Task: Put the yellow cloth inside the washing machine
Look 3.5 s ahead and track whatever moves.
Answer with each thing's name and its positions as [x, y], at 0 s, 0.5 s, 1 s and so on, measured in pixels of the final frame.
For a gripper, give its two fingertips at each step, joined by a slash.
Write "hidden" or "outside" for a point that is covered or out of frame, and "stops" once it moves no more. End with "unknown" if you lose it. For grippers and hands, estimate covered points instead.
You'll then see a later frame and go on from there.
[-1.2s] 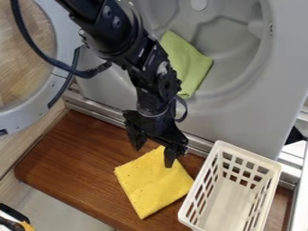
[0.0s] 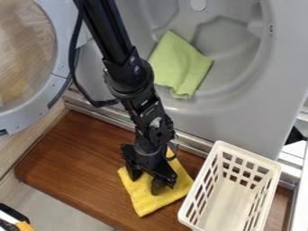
yellow cloth: [155, 181] [153, 170] [158, 125] [185, 75] [216, 46] stops
black robot gripper: [134, 180]/[154, 194] [134, 169]/[146, 178] [136, 127]/[147, 134] [164, 79]/[176, 85] [196, 49]/[209, 53] [180, 67]/[200, 75] [163, 85]/[191, 98] [149, 100]/[183, 116]

